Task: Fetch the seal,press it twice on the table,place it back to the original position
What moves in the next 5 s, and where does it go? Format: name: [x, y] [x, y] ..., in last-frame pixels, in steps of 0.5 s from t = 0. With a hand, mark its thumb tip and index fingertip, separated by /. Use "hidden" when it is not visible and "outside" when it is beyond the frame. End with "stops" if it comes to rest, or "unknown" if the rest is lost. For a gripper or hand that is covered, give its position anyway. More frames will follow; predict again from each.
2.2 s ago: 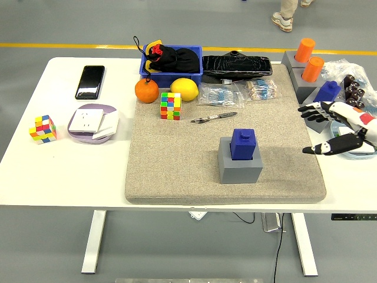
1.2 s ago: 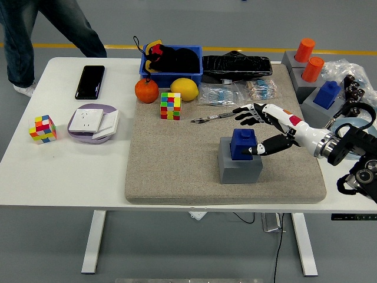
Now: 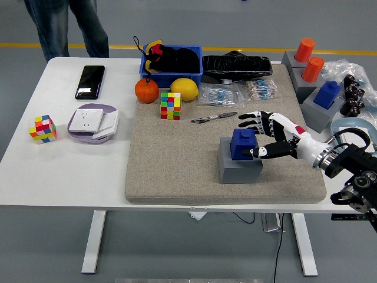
blue square seal: [243, 144] [243, 144] [243, 144] [243, 141] [246, 131] [274, 108] [282, 131] [286, 140] [288, 146] [285, 135] [270, 128]
black and white robot hand: [242, 152]/[239, 117] [241, 150]/[239, 120] [240, 148]/[238, 124] [240, 144]/[240, 124] [243, 134]/[243, 113] [272, 112]/[273, 91] [280, 133]/[282, 116] [283, 141]/[287, 125] [284, 148]/[289, 132] [282, 138]/[286, 120] [268, 133]/[270, 112]

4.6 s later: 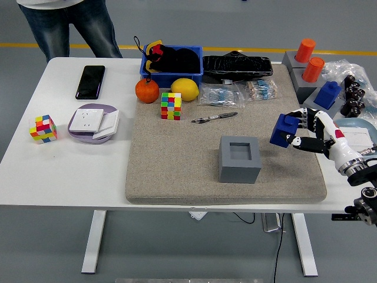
blue square seal: [285, 130] [267, 127] [250, 136] [240, 145] [239, 137] [241, 140] [243, 142] stops
black and white robot hand: [280, 134]/[285, 116] [265, 133]/[267, 111] [248, 140]/[250, 120] [239, 148]/[239, 127] [237, 140]/[237, 121] [239, 143]/[240, 124] [241, 145]/[242, 125] [241, 147]/[241, 127] [240, 147]/[240, 127] [237, 149]/[237, 120] [247, 140]/[248, 107]

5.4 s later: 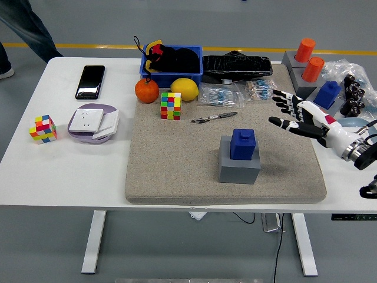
black and white robot hand: [269, 119]/[273, 91] [357, 106]/[361, 83] outside outside outside outside outside outside outside outside outside

